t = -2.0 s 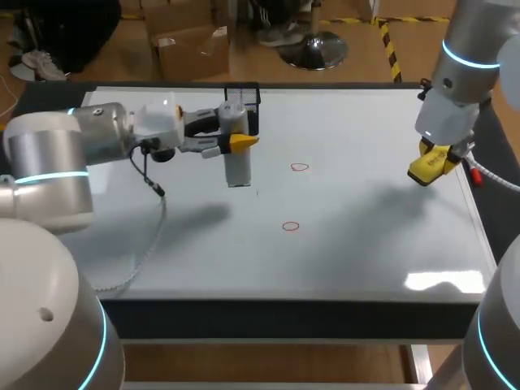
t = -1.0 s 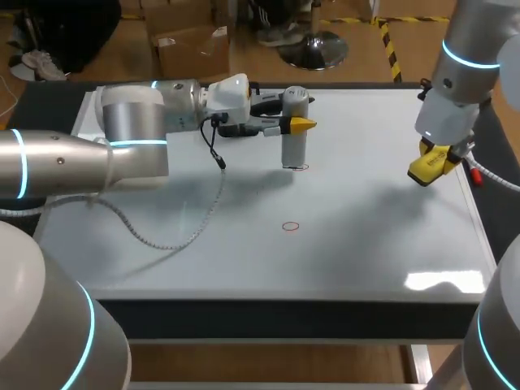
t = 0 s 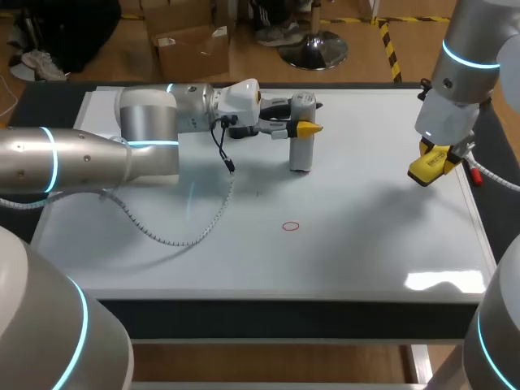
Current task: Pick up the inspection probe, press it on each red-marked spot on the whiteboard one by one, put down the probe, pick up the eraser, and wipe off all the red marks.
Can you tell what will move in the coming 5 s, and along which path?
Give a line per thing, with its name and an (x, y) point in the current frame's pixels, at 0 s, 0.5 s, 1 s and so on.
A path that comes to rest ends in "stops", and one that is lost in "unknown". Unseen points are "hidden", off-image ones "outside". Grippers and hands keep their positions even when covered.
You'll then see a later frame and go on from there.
gray inspection probe: (302, 132) (303, 131) (304, 123) (307, 95) (312, 72) (314, 62) (313, 60) (311, 59) (310, 58) hidden hidden
yellow whiteboard eraser: (431, 163) (431, 163) (431, 163) (431, 163) (431, 163) (429, 163) (422, 161) (416, 159) (396, 159) (357, 161) (317, 163)
robot's left gripper: (315, 114) (315, 114) (318, 106) (323, 77) (328, 51) (329, 42) (325, 38) stops
robot's right gripper: (437, 163) (437, 163) (437, 163) (437, 163) (437, 163) (437, 163) (437, 163) (437, 163) (394, 153) (339, 154) (305, 155)

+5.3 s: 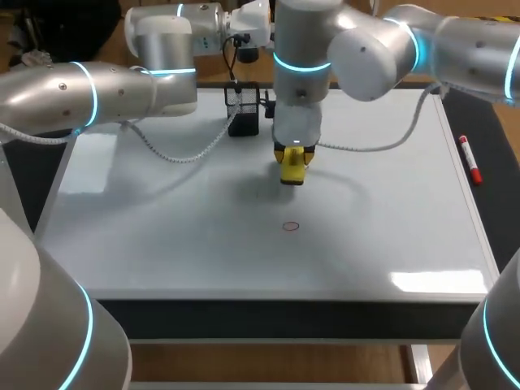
gray inspection probe: hidden hidden hidden hidden (310, 58) (310, 58) (310, 58) (310, 58) (310, 58) (311, 61) (307, 77)
yellow whiteboard eraser: (293, 164) (296, 164) (298, 164) (308, 165) (327, 165) (352, 157) (385, 153) (412, 161) (429, 166) stops
robot's left gripper: (325, 38) (325, 38) (325, 38) (325, 38) (325, 38) (325, 38) (325, 38) (325, 38) (325, 38) (326, 40) (322, 57)
robot's right gripper: (295, 160) (290, 164) (292, 164) (309, 163) (330, 165) (352, 151) (399, 148) (430, 159) (434, 161) stops

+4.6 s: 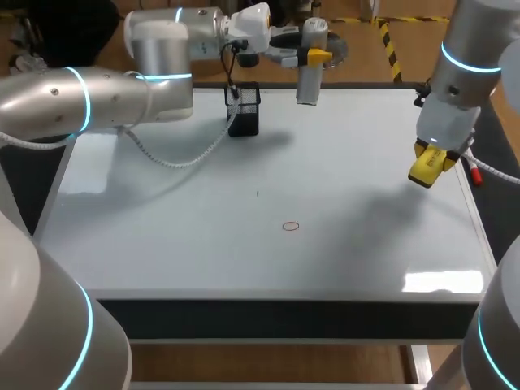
gray inspection probe: (311, 62) (305, 81) (302, 129) (299, 161) (297, 183) (295, 186) (294, 189) (293, 191) (294, 189) (294, 187) (286, 181)
robot's left gripper: (326, 43) (321, 64) (319, 112) (312, 150) (313, 163) (311, 166) (313, 170) (308, 174) (308, 175) (309, 174) (311, 166)

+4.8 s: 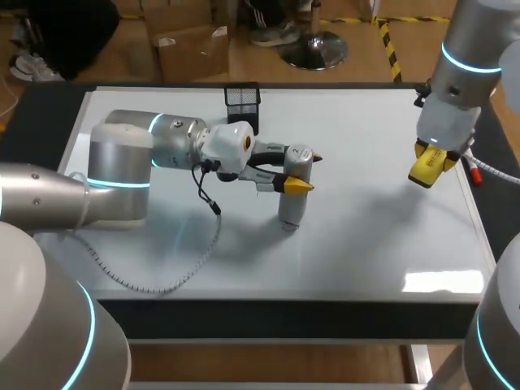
gray inspection probe: (295, 186) (274, 172) (252, 159) (226, 148) (206, 140) (197, 136) stops
yellow whiteboard eraser: (429, 166) (429, 166) (429, 166) (429, 166) (429, 166) (429, 166) (415, 171) (370, 185) (317, 202) (285, 216) (273, 225)
robot's left gripper: (311, 169) (299, 157) (269, 143) (235, 130) (214, 124) (206, 120) stops
robot's right gripper: (434, 161) (434, 161) (434, 161) (434, 161) (434, 161) (434, 161) (431, 162) (373, 182) (319, 196) (282, 211) (270, 221)

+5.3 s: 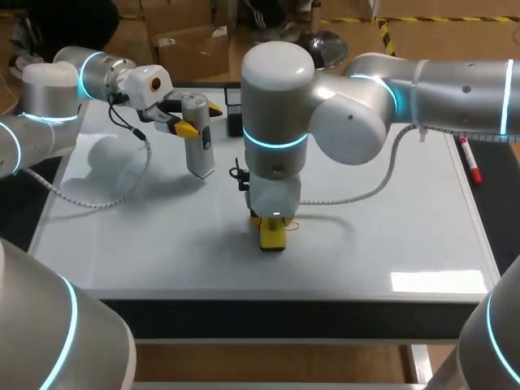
yellow whiteboard eraser: (273, 227) (281, 227) (301, 225) (322, 223) (340, 211) (348, 208) (343, 188) (339, 168) (327, 141) (323, 127) (316, 122)
robot's right gripper: (273, 223) (282, 224) (303, 223) (323, 220) (340, 207) (349, 204) (349, 198) (340, 164) (329, 138) (324, 123) (317, 119)

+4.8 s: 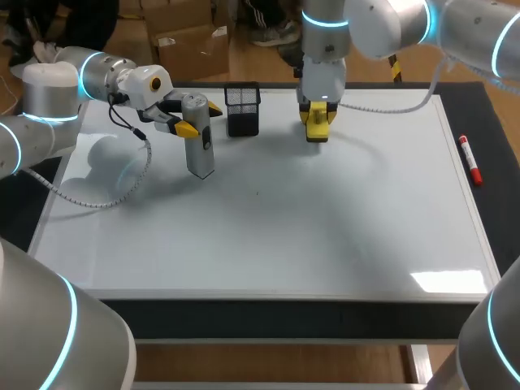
gray inspection probe: (198, 136) (198, 136) (198, 136) (198, 136) (198, 136) (198, 136) (198, 136) (198, 136) (199, 135) (202, 110) (206, 78)
robot's left gripper: (207, 119) (207, 119) (207, 119) (207, 119) (207, 119) (207, 119) (207, 119) (207, 119) (207, 119) (206, 96) (208, 60)
robot's right gripper: (318, 120) (314, 120) (312, 122) (315, 119) (332, 106) (351, 97) (364, 84) (371, 84) stops

